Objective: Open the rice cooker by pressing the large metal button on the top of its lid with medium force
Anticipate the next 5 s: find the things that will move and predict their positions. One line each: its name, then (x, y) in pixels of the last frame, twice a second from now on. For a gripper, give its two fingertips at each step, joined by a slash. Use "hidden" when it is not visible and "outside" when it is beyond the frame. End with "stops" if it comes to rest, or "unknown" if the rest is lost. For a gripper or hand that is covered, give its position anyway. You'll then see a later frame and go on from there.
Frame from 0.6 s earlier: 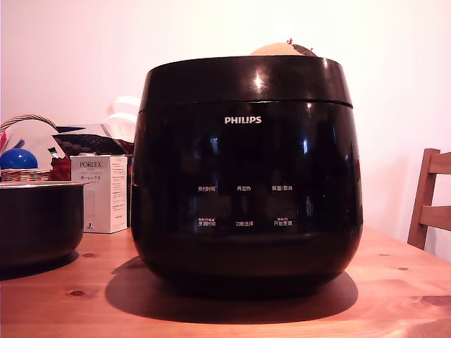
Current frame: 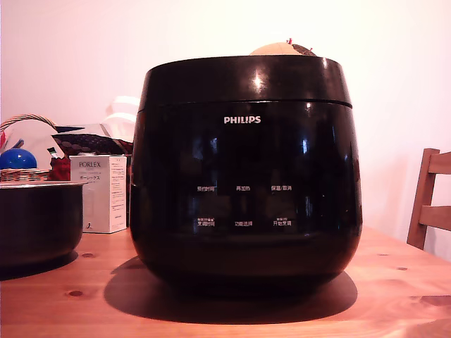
black robot gripper: outside outside outside (149, 9)/(147, 4) (218, 19)/(216, 13) (241, 51)/(241, 46) (246, 56)/(245, 52) (245, 61)/(243, 57) (244, 63)/(243, 59) (246, 62)/(244, 57) (230, 66)/(228, 61)

